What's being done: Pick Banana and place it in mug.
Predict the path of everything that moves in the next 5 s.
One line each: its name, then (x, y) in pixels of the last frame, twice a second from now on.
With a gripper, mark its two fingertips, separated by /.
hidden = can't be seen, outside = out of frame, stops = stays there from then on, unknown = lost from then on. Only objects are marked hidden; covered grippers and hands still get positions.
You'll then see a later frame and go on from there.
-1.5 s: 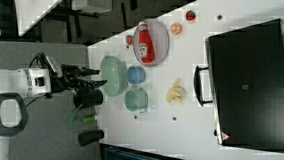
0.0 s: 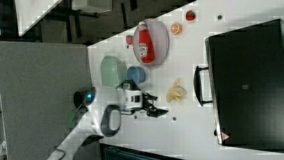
peeled toy banana: (176, 92) (176, 92) (176, 92) (161, 91) (139, 92) (122, 101) (107, 108) (118, 105) (129, 102) (134, 99) (134, 99)
black robot gripper: (168, 111)/(158, 98) (178, 101)/(166, 92) (177, 99)/(170, 94) (162, 98)/(157, 95) (141, 100)/(136, 96) (124, 107)/(119, 103) (109, 114)/(104, 110) (119, 113)/(112, 105) (128, 111)/(120, 101) (127, 108)/(118, 97) (115, 111)/(103, 95)

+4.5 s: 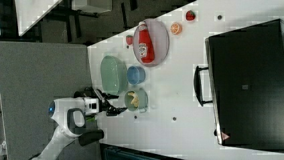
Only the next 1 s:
black robot gripper: (127, 108)/(119, 97) (115, 111)/(104, 95) (103, 114)/(89, 93)

